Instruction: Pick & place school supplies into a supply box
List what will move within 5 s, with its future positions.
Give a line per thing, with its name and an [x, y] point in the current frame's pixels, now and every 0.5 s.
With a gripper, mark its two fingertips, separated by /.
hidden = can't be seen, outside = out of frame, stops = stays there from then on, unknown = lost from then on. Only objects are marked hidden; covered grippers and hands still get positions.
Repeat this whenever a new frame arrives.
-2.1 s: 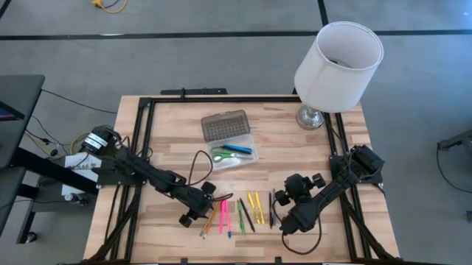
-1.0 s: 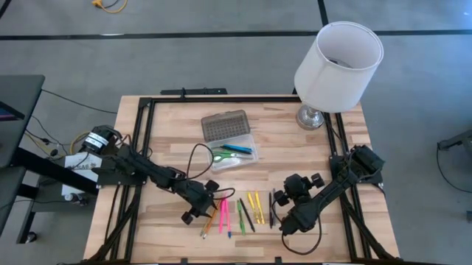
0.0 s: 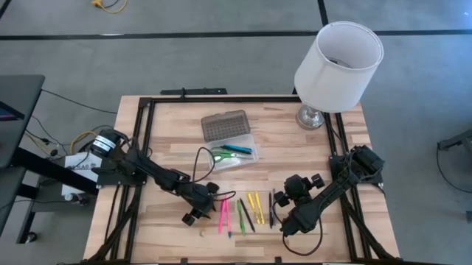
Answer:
orange pencil: [204, 218] [175, 212] [164, 213] [160, 215] [159, 216] [159, 216] [160, 216] [165, 214] [177, 212] [190, 211] [202, 211]
yellow pencil: [204, 218] hidden hidden [138, 219] stops
robot's left gripper: [214, 211]/[209, 218] [205, 204]/[201, 211] [178, 198]/[175, 205] [157, 202]/[158, 210] [147, 213]/[150, 220] [142, 212]/[145, 220] [154, 209]/[155, 217] [164, 203]/[164, 211] [173, 202]/[171, 210] [195, 202]/[191, 209] [206, 199]/[202, 206]
robot's right gripper: [291, 178]/[296, 176] [291, 178]/[296, 176] [290, 178]/[295, 175] [287, 170]/[292, 167] [284, 158]/[288, 156] [283, 160]/[288, 157] stops

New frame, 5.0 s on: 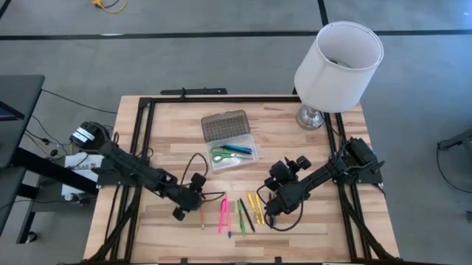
orange pencil: [202, 211] [203, 211] [203, 211] [176, 215] [173, 216] [173, 216] [173, 216] [172, 216] [171, 215] [173, 208] [174, 202]
robot's left gripper: [206, 199]/[202, 206] [212, 197]/[208, 204] [209, 198]/[204, 205] [211, 202]/[206, 208] [200, 193]/[196, 200] [186, 210]/[183, 217] [180, 212]/[178, 220] [175, 212]/[174, 219] [175, 215]/[174, 218] [178, 202]/[177, 206] [178, 202]/[177, 205]

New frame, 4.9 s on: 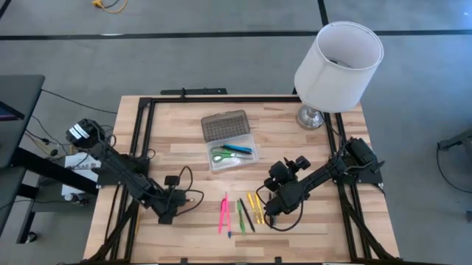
orange pencil: [174, 202] [174, 202] [172, 202] [172, 201] [177, 187] [180, 155] [187, 136] [182, 134] stops
robot's left gripper: [179, 201]/[178, 205] [174, 203]/[173, 206] [175, 202]/[174, 204] [176, 201]/[176, 201] [184, 191]/[184, 191] [186, 171]/[186, 171] [189, 143]/[191, 146] [188, 123]/[192, 131] [182, 125]/[186, 134] [183, 127]/[186, 136] [182, 132]/[185, 140]

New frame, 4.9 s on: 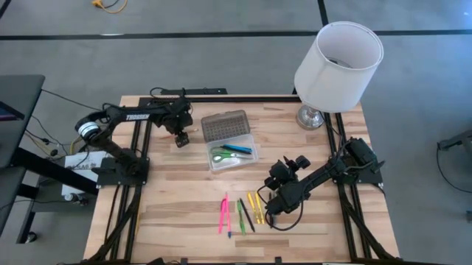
orange pencil: [180, 135] [180, 136] [180, 137] [180, 138] [180, 138] [180, 138] [179, 138] [177, 136] [175, 134] [184, 137] [202, 141]
robot's left gripper: [182, 132]/[185, 140] [181, 135]/[184, 141] [182, 138]/[183, 141] [182, 140]/[182, 141] [182, 140]/[182, 141] [182, 140]/[182, 141] [183, 137]/[183, 138] [181, 137]/[181, 139] [180, 134]/[180, 135] [191, 135]/[192, 137] [217, 131]/[218, 133]

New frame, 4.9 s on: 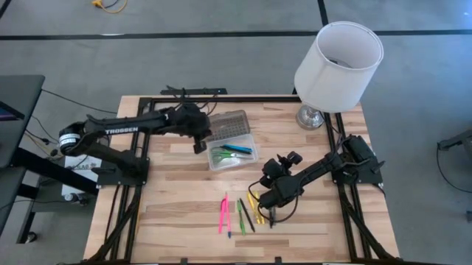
orange pencil: [200, 140] [210, 145] [221, 150] [226, 158] [232, 163] stops
robot's left gripper: [212, 132]/[212, 133] [228, 137]/[228, 138] [231, 143]/[231, 144] [231, 142]/[231, 148] [218, 159]/[217, 165] [206, 173]/[203, 179] [193, 166]/[192, 172] stops
robot's right gripper: [273, 159]/[277, 155] [274, 159]/[278, 155] [274, 159]/[278, 155] [274, 159]/[278, 155] [275, 164]/[279, 160] [274, 186]/[278, 182] [272, 200]/[278, 196] [272, 205]/[278, 202] [272, 208]/[277, 205] [275, 211]/[280, 209] [280, 208]/[282, 207]

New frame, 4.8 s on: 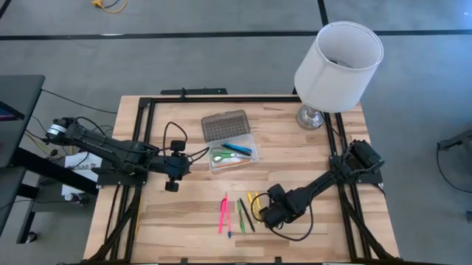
robot's left gripper: [192, 165]/[191, 172] [192, 165]/[191, 172] [193, 165]/[192, 172] [193, 165]/[192, 172] [193, 165]/[192, 172] [194, 165]/[192, 172] [193, 165]/[193, 172] [191, 171]/[191, 178] [186, 178]/[186, 185] [178, 183]/[179, 190] [157, 209]/[158, 214]
robot's right gripper: [279, 210]/[283, 208] [283, 208]/[283, 208] [285, 206]/[286, 206] [292, 199]/[292, 199] [292, 197]/[292, 197] [285, 185]/[285, 185] [257, 158]/[257, 158] [236, 142]/[236, 142] [235, 146]/[235, 145] [233, 151]/[233, 145] [229, 166]/[228, 159]

